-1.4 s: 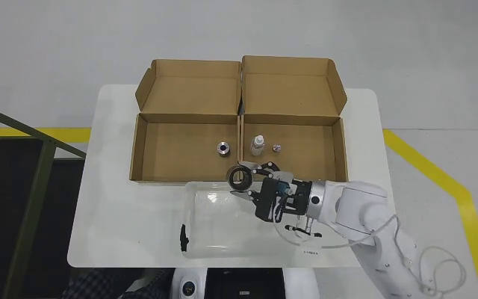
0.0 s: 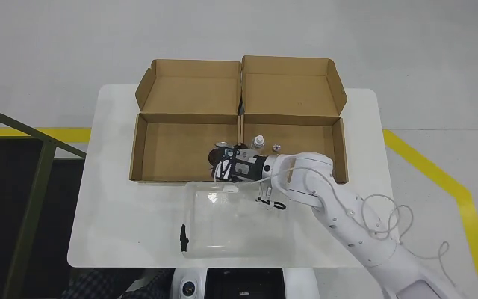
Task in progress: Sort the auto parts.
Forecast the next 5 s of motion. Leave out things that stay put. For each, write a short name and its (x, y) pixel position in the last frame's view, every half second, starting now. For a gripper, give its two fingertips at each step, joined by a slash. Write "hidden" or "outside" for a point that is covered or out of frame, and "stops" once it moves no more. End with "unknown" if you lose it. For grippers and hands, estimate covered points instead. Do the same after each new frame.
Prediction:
robot's right gripper: (212, 168)/(219, 146) (213, 171)/(219, 150) (215, 171)/(220, 151) (216, 171)/(221, 152) (216, 171)/(222, 151) (217, 171)/(223, 149) (213, 169)/(219, 145) (214, 169)/(223, 139) (244, 181)/(268, 130) (291, 180)/(328, 136) (328, 185)/(371, 149)

